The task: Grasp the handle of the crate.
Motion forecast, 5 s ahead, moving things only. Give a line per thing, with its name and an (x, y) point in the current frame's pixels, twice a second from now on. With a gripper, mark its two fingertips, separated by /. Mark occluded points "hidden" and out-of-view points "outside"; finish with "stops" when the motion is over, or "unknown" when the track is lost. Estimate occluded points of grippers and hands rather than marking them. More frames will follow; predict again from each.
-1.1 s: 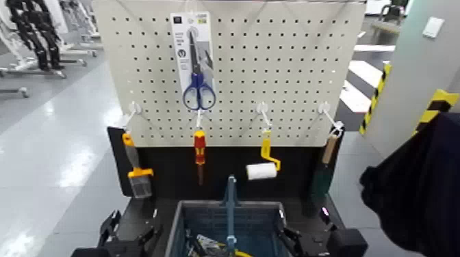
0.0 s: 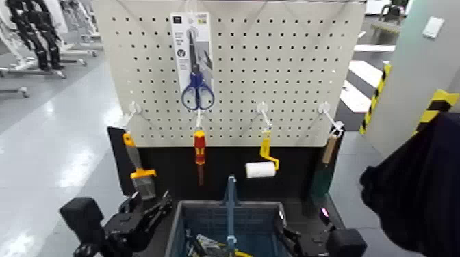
blue-grey crate with handle: (231, 234) (231, 234) (231, 234) (231, 234) (231, 234) (231, 234) (232, 234) (235, 233) (239, 233) (244, 233) (248, 233)
left gripper: (137, 195)/(169, 195) (143, 197)/(187, 195) (148, 199)/(205, 195) (153, 201)/(223, 195) (162, 205)/(231, 192) (166, 208)/(238, 194) (169, 212)/(242, 199) (170, 214)/(245, 204) (171, 215)/(247, 204) stops

